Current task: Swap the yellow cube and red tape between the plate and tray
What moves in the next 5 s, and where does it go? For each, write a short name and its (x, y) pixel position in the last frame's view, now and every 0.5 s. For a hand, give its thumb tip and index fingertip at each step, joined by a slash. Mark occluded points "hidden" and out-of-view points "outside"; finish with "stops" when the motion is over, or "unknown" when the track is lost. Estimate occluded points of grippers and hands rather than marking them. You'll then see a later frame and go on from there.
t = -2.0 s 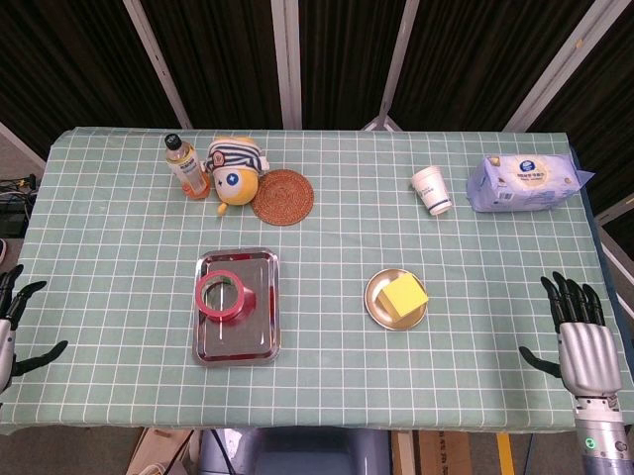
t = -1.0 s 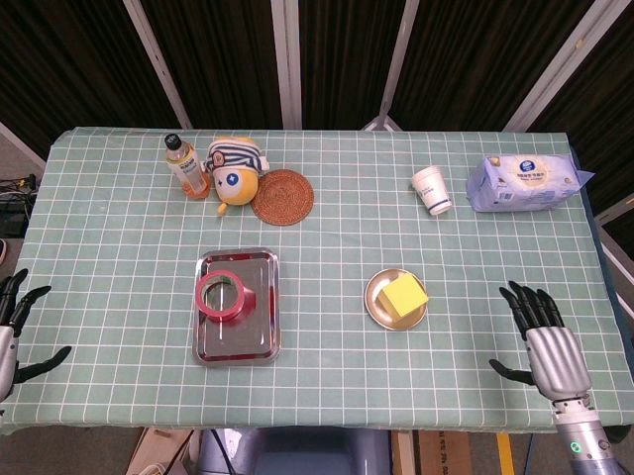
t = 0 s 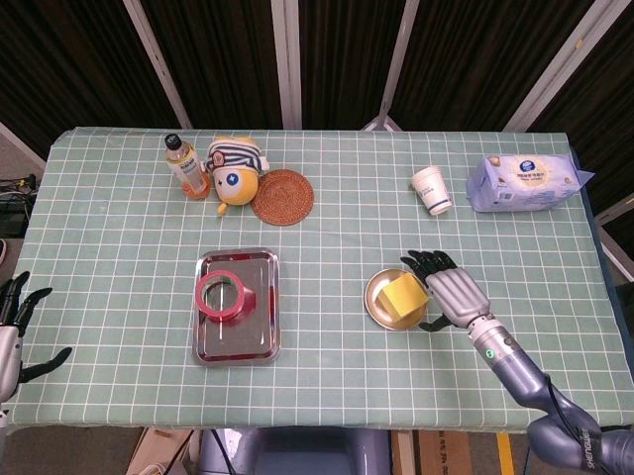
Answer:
yellow cube: (402, 297) (402, 297) (398, 297) (386, 289) (359, 271) (338, 262) stops
left robot hand: (70, 349)/(52, 290) (67, 348)/(47, 290) (62, 346)/(39, 288) (62, 346)/(38, 288) (61, 345)/(38, 287) (60, 343)/(38, 285) (71, 346)/(54, 287) (119, 348)/(119, 286) (188, 335)/(208, 273) (221, 329)/(243, 270) (223, 328)/(244, 270)
right robot hand: (420, 325)/(401, 259) (409, 319)/(389, 256) (401, 316)/(385, 274) (389, 308)/(377, 269) (360, 290)/(349, 250) (343, 283)/(330, 234) (392, 305)/(384, 239) (472, 345)/(479, 274) (502, 365)/(520, 293) stops

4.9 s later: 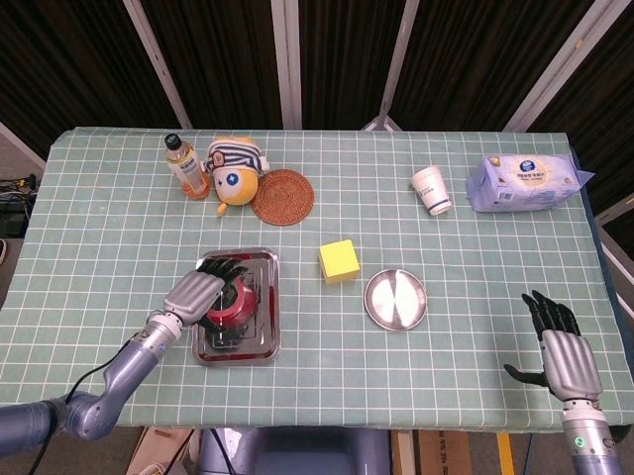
red tape roll: (221, 296) (220, 300) (222, 299) (245, 295) (301, 311) (330, 322) stops
left robot hand: (224, 329)/(246, 269) (218, 328)/(239, 274) (217, 325)/(237, 275) (240, 321)/(258, 270) (296, 336)/(317, 287) (323, 345)/(348, 298) (313, 336)/(338, 285) (328, 301)/(353, 250) (337, 296)/(360, 247) (348, 296)/(368, 257) (350, 284)/(364, 254)
right robot hand: (505, 366)/(523, 295) (503, 367)/(520, 296) (503, 367)/(519, 296) (502, 366)/(521, 294) (507, 364)/(527, 293) (511, 363)/(533, 292) (513, 363)/(537, 292) (517, 359)/(544, 290) (520, 357)/(548, 290) stops

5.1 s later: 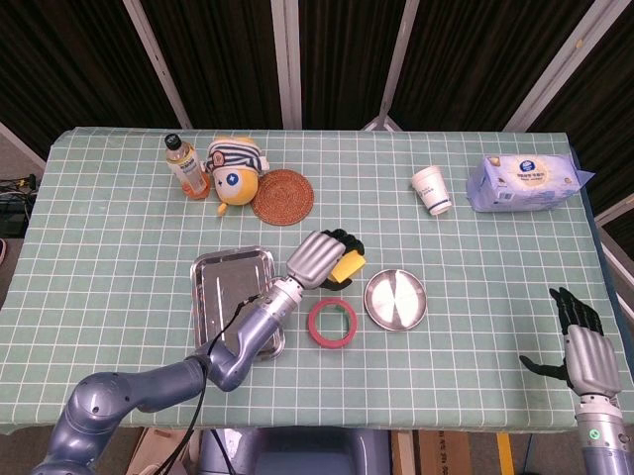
yellow cube: (343, 262) (256, 265) (213, 292) (207, 296) stops
red tape roll: (332, 323) (332, 323) (332, 323) (332, 323) (332, 323) (332, 323) (332, 323) (332, 323) (333, 328) (351, 308) (390, 289)
left robot hand: (351, 281)/(363, 252) (263, 285)/(276, 253) (216, 314)/(229, 279) (220, 316)/(233, 277) (173, 317)/(174, 271) (130, 328)/(120, 279) (124, 323)/(112, 272) (123, 321)/(110, 270) (122, 318)/(108, 267) (120, 317)/(105, 265) (112, 315)/(93, 263)
right robot hand: (520, 357)/(550, 290) (518, 356)/(548, 290) (516, 357)/(545, 291) (515, 358)/(544, 291) (473, 360)/(480, 290) (382, 351)/(359, 284) (337, 358)/(306, 296) (337, 356)/(306, 298) (334, 354)/(309, 304) (350, 333)/(331, 286) (387, 315)/(373, 266)

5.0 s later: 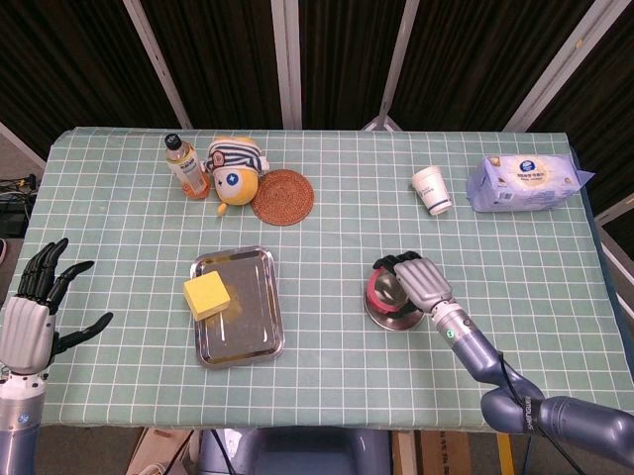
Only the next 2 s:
left robot hand: (112, 315)/(93, 263) (114, 315)/(96, 263) (116, 314)/(98, 262) (116, 318)/(101, 266) (91, 333)/(79, 279)
right robot hand: (387, 315)/(373, 266) (396, 320)/(383, 271) (403, 321)/(386, 260) (449, 313)/(451, 245) (490, 336)/(504, 269)

